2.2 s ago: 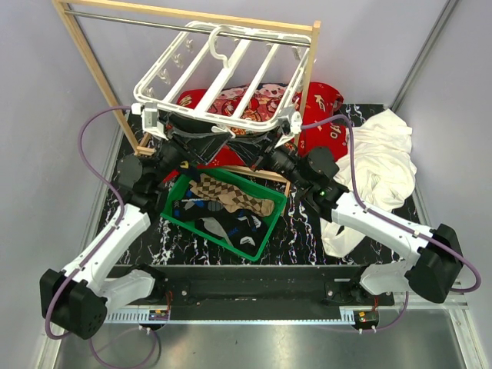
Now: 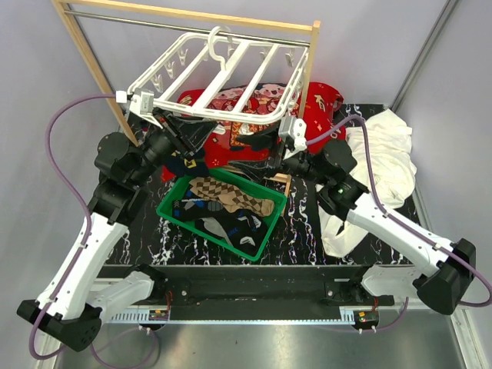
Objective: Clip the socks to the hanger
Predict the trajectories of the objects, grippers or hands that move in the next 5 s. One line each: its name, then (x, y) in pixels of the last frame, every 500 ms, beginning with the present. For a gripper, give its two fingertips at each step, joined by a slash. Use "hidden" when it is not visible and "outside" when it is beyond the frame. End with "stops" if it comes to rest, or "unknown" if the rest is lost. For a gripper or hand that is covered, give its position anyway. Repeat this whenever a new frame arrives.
white plastic clip hanger: (223, 76) (221, 75) (218, 74) (215, 71) (212, 68) stops
brown argyle sock: (230, 196) (230, 196) (230, 196) (230, 196) (230, 197) (231, 198) (232, 202) (234, 218) (239, 223) stops
robot's right gripper: (228, 160)/(236, 138) (223, 163)/(229, 140) (229, 172)/(237, 151) (237, 214)/(245, 199) (224, 212)/(232, 199) (228, 199)/(229, 198) (242, 214)/(242, 213) (242, 228)/(247, 220) (220, 220)/(225, 210) (224, 214)/(224, 212) (227, 215)/(227, 215)

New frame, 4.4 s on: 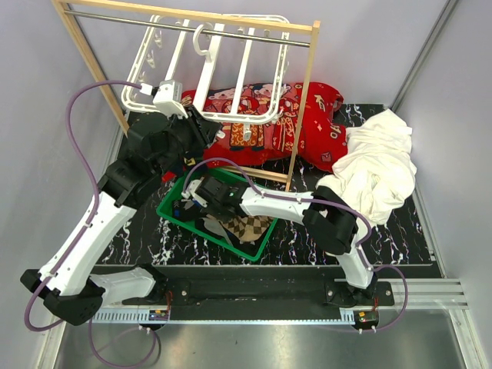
brown argyle sock: (240, 224) (240, 226) (243, 214) (240, 191) (239, 175) (239, 164) (237, 162) (237, 160) stops
robot's right gripper: (223, 215)/(225, 211) (225, 214)/(225, 214) (230, 198)/(230, 198) (234, 175)/(234, 175) (232, 155)/(232, 155) (231, 150)/(231, 150) (230, 148)/(230, 148) (232, 145)/(232, 145) (231, 145)/(231, 145) (229, 144)/(229, 144) (229, 141)/(229, 141)

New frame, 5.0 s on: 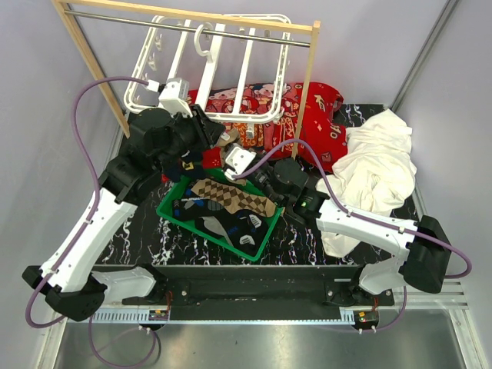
white plastic clip hanger: (211, 68) (211, 68) (210, 68) (213, 68) (213, 68) (208, 68) (206, 67) (203, 66) (200, 64) (200, 65) (203, 69)
brown argyle sock: (235, 157) (236, 156) (236, 155) (237, 153) (211, 166) (224, 163) (208, 166) (215, 162) (210, 161) (213, 167) (213, 167)
navy sock with yellow buckle: (190, 156) (190, 155) (190, 155) (191, 156) (187, 154) (184, 153) (182, 151) (180, 151) (177, 147) (178, 154) (175, 157)
robot's left gripper: (217, 126)/(223, 126) (216, 126)/(222, 126) (215, 126)/(222, 126) (207, 126)/(230, 127) (202, 125)/(230, 126) (197, 123)/(227, 124) (195, 122)/(224, 123) (193, 121)/(223, 122) (190, 115)/(220, 116) (180, 118)/(210, 127) (195, 119)/(221, 138)
robot's right gripper: (229, 141)/(229, 141) (229, 140)/(229, 140) (230, 139)/(230, 139) (229, 138)/(230, 136) (236, 146)/(250, 130) (249, 142)/(266, 125) (237, 147)/(252, 127) (231, 139)/(244, 121) (234, 131)/(236, 128) (231, 129)/(234, 125) (226, 131)/(229, 128)

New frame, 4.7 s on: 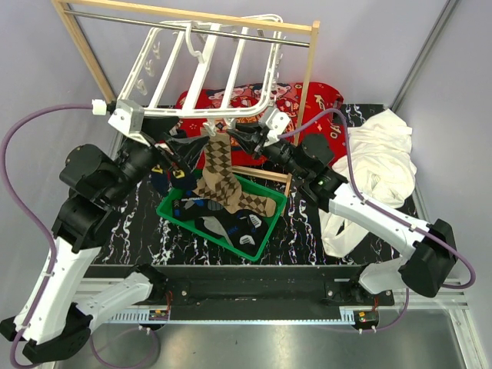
white plastic clip hanger: (201, 68) (204, 69) (204, 67) (204, 69) (203, 71) (205, 69) (197, 69) (182, 65) (168, 62) (163, 62) (163, 62)
brown argyle sock: (220, 170) (208, 165) (202, 167) (203, 170) (205, 174) (203, 170) (199, 169) (194, 165) (184, 163) stops
brown argyle sock: (232, 198) (232, 198) (232, 198) (232, 198) (232, 198) (232, 198) (232, 198) (232, 198) (233, 199) (237, 204) (243, 213)
navy sock with yellow buckle: (180, 162) (172, 154) (173, 155) (171, 155) (168, 155) (167, 152) (161, 152) (150, 150) (141, 148) stops
robot's left gripper: (180, 118)/(209, 134) (206, 121)/(231, 137) (200, 119)/(226, 130) (201, 133)/(224, 139) (214, 132)/(233, 137) (219, 129)/(231, 132) (222, 128)/(224, 128) (216, 120)/(218, 121) (202, 118)/(205, 118) stops
robot's right gripper: (228, 127)/(231, 124) (226, 137)/(228, 133) (224, 144)/(226, 140) (223, 143)/(224, 140) (223, 144)/(224, 140) (223, 143)/(224, 139) (224, 152)/(229, 142) (231, 185)/(237, 174) (217, 190)/(223, 182) (226, 203)/(226, 202) (245, 224)/(246, 224)

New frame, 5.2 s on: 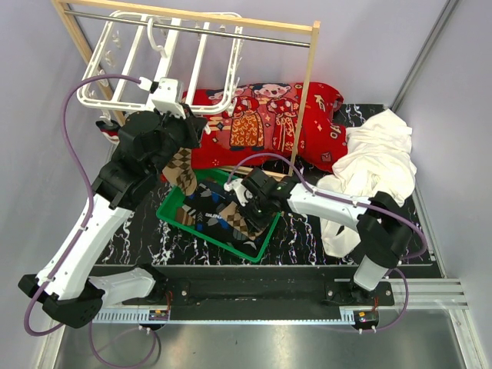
white plastic clip hanger: (164, 62) (164, 62) (164, 62) (165, 62) (168, 64) (171, 65) stops
brown argyle sock: (181, 164) (189, 163) (184, 162) (189, 162) (189, 160) (188, 160) (190, 161) stops
brown argyle sock: (246, 217) (247, 216) (248, 217) (248, 215) (244, 199) (238, 180) (232, 163) stops
navy sock with yellow buckle: (139, 148) (141, 148) (141, 148) (142, 148) (146, 149) (150, 149) (154, 150) (158, 150) (156, 149) (159, 150) (159, 152)
robot's left gripper: (202, 118)/(204, 118) (204, 119)/(206, 119) (204, 118)/(206, 119) (205, 118)/(207, 119) (207, 117)/(209, 117) (212, 117)/(214, 118) (215, 119)/(217, 120) (214, 120)/(216, 121) (212, 115)/(214, 116) (215, 116)/(217, 116) (216, 117)/(218, 117)
robot's right gripper: (250, 232)/(252, 229) (234, 211)/(240, 204) (227, 215)/(232, 209) (232, 213)/(232, 213) (235, 183)/(235, 183) (229, 154)/(229, 154) (226, 141)/(226, 141) (227, 140)/(227, 140) (231, 142)/(231, 142) stops

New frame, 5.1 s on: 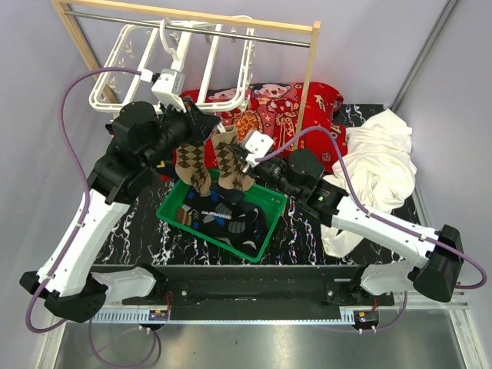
brown argyle sock: (192, 162) (198, 160) (197, 159) (208, 155) (203, 160) (204, 153) (196, 157) (192, 155) (193, 155) (198, 158) (191, 158)
brown argyle sock: (229, 160) (232, 161) (231, 161) (232, 157) (231, 152) (230, 152) (219, 158) (216, 159) (218, 159) (224, 159) (217, 160)
navy sock with yellow buckle: (159, 152) (161, 151) (167, 152) (173, 149) (172, 154) (167, 149) (166, 150) (162, 148) (162, 147) (165, 150) (159, 151)
robot's left gripper: (216, 117)/(219, 117) (217, 117)/(220, 118) (202, 115)/(228, 120) (192, 117)/(221, 120) (174, 127)/(205, 129) (143, 130)/(176, 129) (122, 134)/(155, 127) (107, 128)/(142, 125) (115, 130)/(150, 129) (135, 126)/(167, 132) (173, 122)/(199, 132)
robot's right gripper: (229, 144)/(229, 144) (226, 140)/(226, 140) (223, 138)/(225, 136) (225, 146)/(239, 129) (247, 136)/(264, 120) (246, 140)/(270, 118) (242, 135)/(267, 114) (238, 121)/(259, 99) (228, 121)/(241, 101) (230, 114)/(232, 110) (229, 123)/(231, 119)

